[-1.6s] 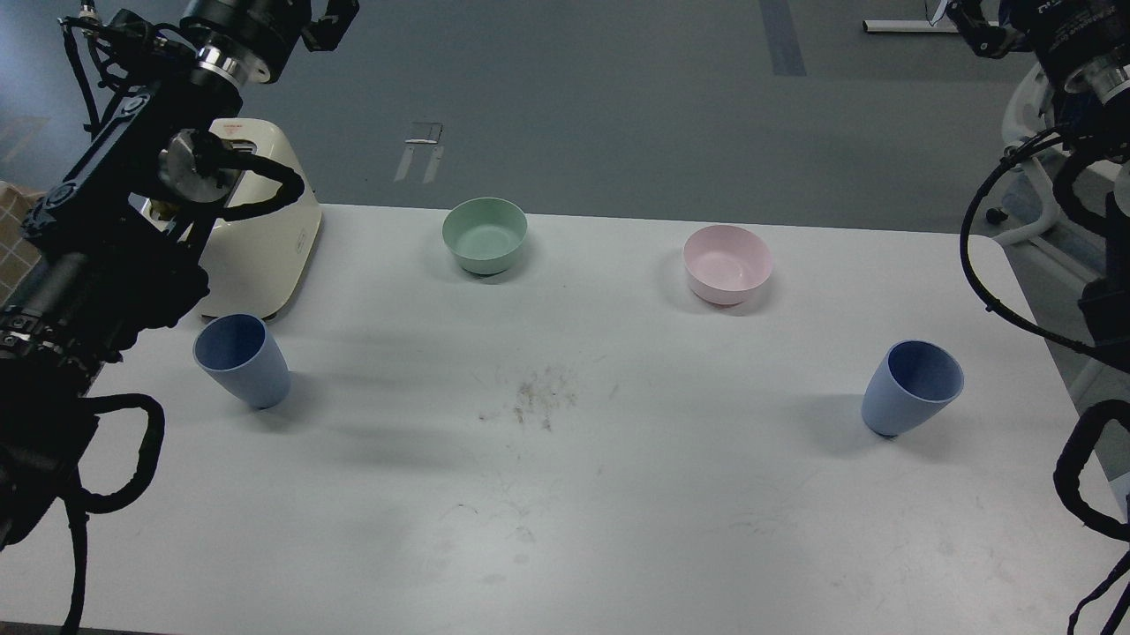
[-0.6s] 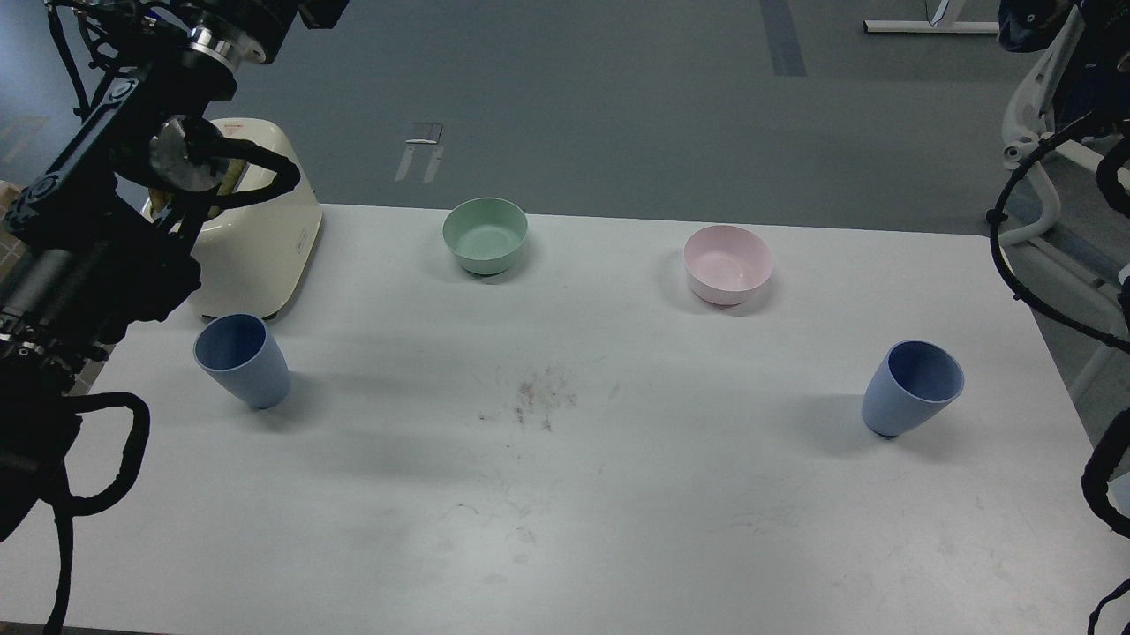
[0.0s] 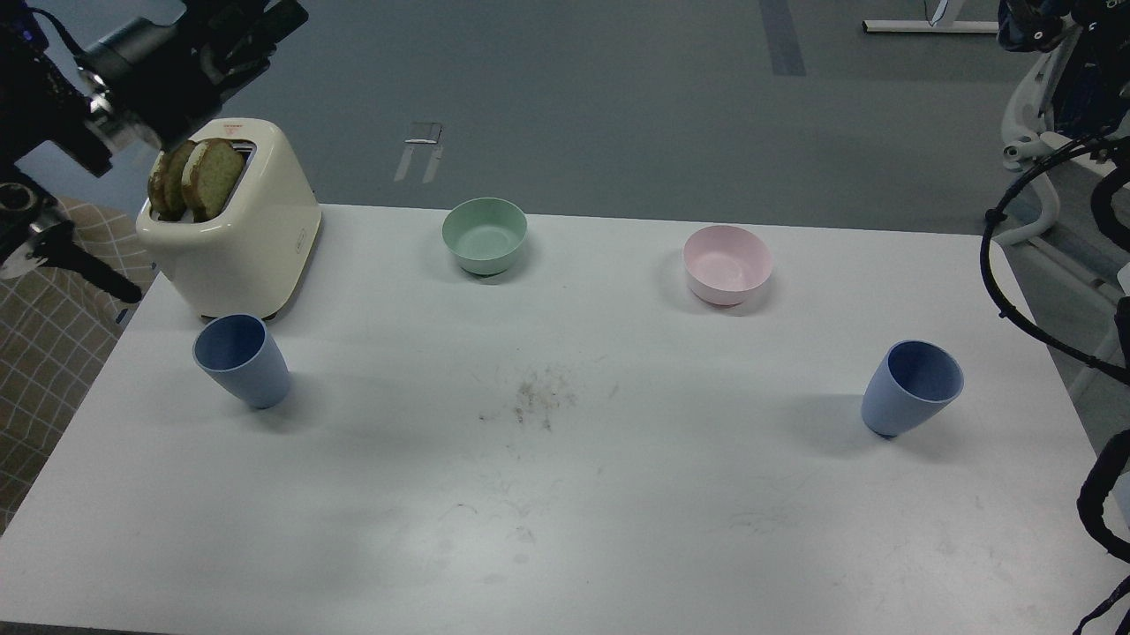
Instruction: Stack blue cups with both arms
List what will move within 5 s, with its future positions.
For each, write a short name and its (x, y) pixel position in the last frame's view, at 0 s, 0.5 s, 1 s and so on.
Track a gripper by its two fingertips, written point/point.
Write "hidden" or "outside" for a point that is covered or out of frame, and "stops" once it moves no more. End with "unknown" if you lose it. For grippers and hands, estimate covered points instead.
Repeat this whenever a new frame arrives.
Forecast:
blue cup: (244, 362) (244, 362) (244, 362) (244, 362) (247, 360) (285, 315) (412, 300) (528, 319) (549, 329) (556, 338) (567, 353)
robot's left gripper: outside/(271, 24) (239, 219)/(179, 193) (218, 312)/(171, 286) (226, 326)/(194, 315) (222, 336)/(222, 336) (263, 279)/(263, 279) (478, 226)/(478, 226) (547, 292)/(547, 292) (540, 295)/(540, 295) (556, 304)/(556, 304) (568, 334)/(542, 306)

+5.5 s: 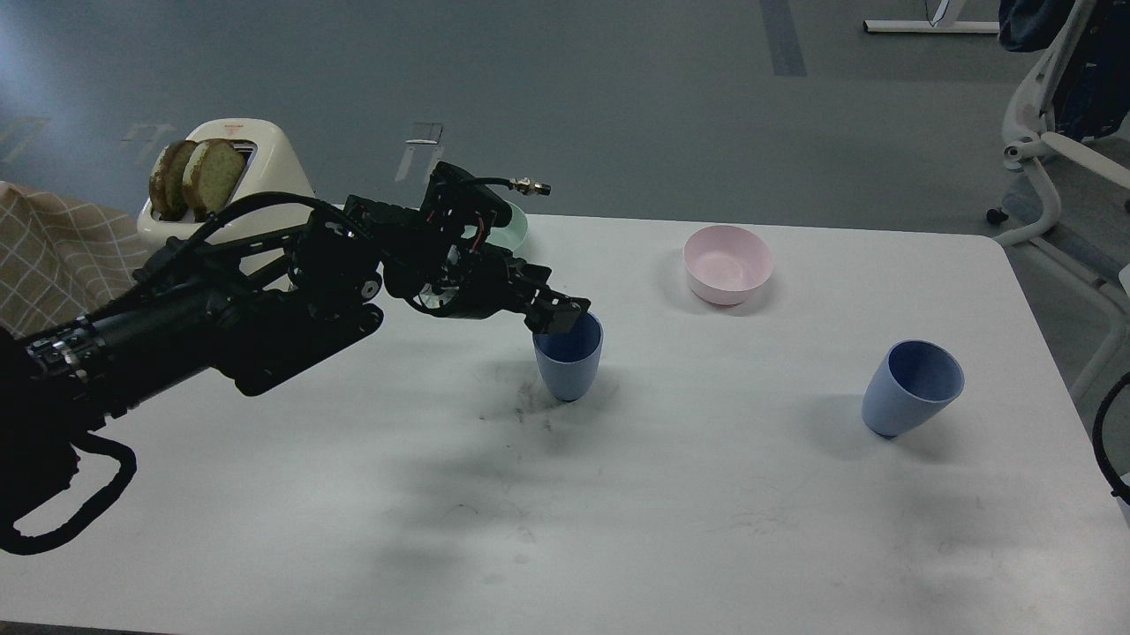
robot's left gripper: (588, 313)/(541, 274) outside/(515, 35) outside outside outside outside outside outside stops
robot's right gripper: outside outside outside (1007, 61)/(1058, 97) (939, 270)/(1015, 278) (916, 336)/(974, 339) (927, 351)/(971, 354) (930, 360)/(961, 362) (929, 361)/(957, 363) (931, 362)/(951, 363) (942, 369)/(943, 369)

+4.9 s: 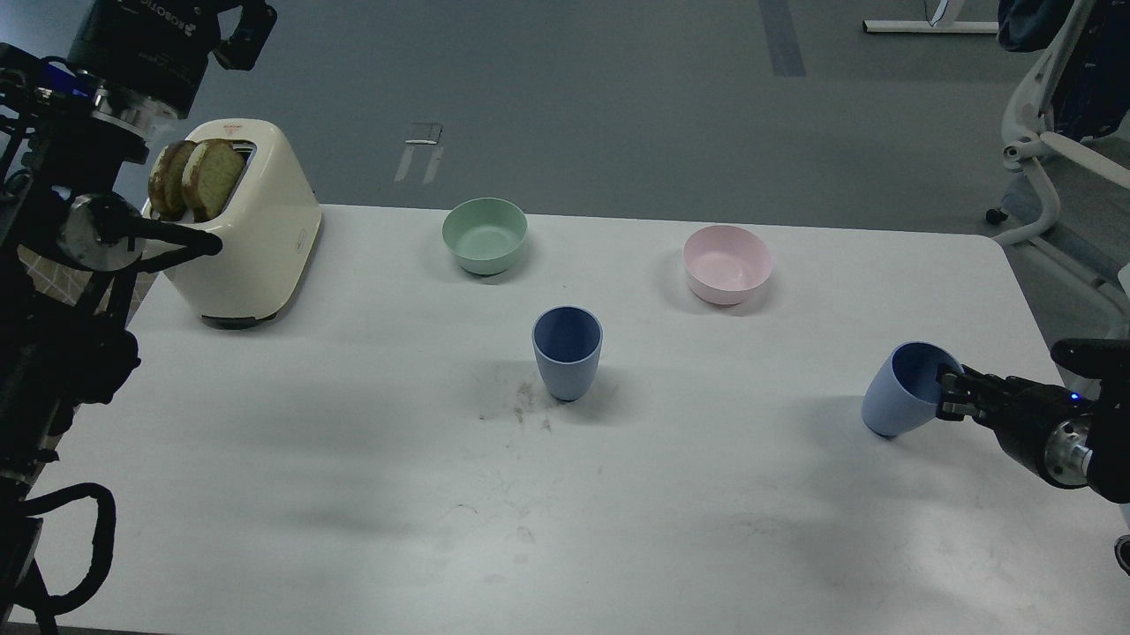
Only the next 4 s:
blue cup: (911, 390) (906, 351) (773, 113) (561, 232) (560, 289) (567, 302) (576, 311) (566, 331) (557, 327)
robot's right gripper: (940, 369)/(944, 369) (944, 329)/(944, 329) (775, 88)/(775, 88) (589, 203)/(589, 203) (581, 259)/(581, 259) (589, 269)/(589, 269) (586, 285)/(613, 273) (580, 225)/(650, 204) outside

